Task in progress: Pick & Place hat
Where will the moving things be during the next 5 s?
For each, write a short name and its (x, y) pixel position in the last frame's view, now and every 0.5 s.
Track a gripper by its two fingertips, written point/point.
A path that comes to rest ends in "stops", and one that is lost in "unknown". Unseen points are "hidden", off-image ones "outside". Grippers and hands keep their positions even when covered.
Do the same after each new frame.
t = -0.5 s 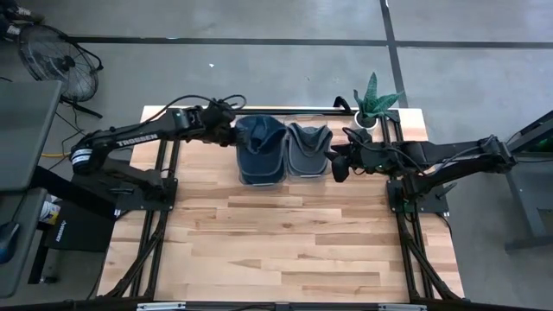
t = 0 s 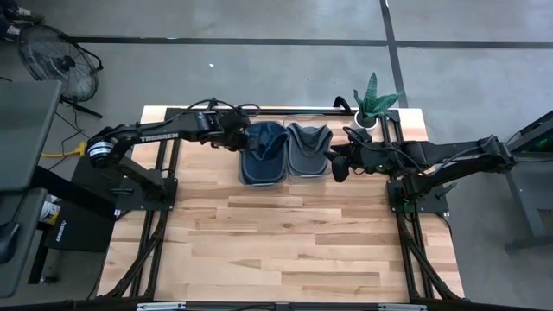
robot's left gripper: (247, 146)/(248, 146) (247, 150)/(249, 151) (237, 147)/(246, 148) (235, 135)/(243, 139) (234, 134)/(238, 137) (229, 140)/(233, 142) (227, 148)/(229, 151) (220, 149)/(222, 151) (220, 149)/(222, 151) (219, 145)/(221, 148) (222, 152)/(223, 155)
robot's right gripper: (324, 153)/(330, 148) (324, 154)/(330, 149) (325, 155)/(331, 150) (322, 160)/(326, 156) (296, 155)/(296, 155) (286, 133)/(286, 133) (275, 136)/(275, 136) (272, 151)/(272, 151) (270, 143)/(270, 143) (276, 135)/(276, 135) (299, 156)/(299, 156)

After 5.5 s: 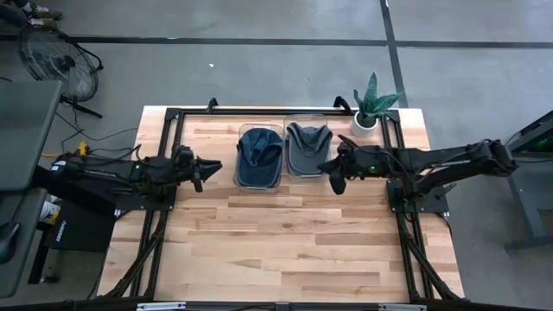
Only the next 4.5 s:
robot's left gripper: (221, 163)/(223, 165) (216, 163)/(216, 166) (219, 173)/(218, 177) stops
robot's right gripper: (317, 167)/(317, 167) (314, 176)/(314, 176) (315, 176)/(315, 176) (326, 171)/(326, 171) (342, 165)/(342, 165) (351, 170)/(351, 170) (351, 180)/(351, 180) (347, 177)/(347, 177) (348, 160)/(348, 160) (348, 161)/(348, 161)

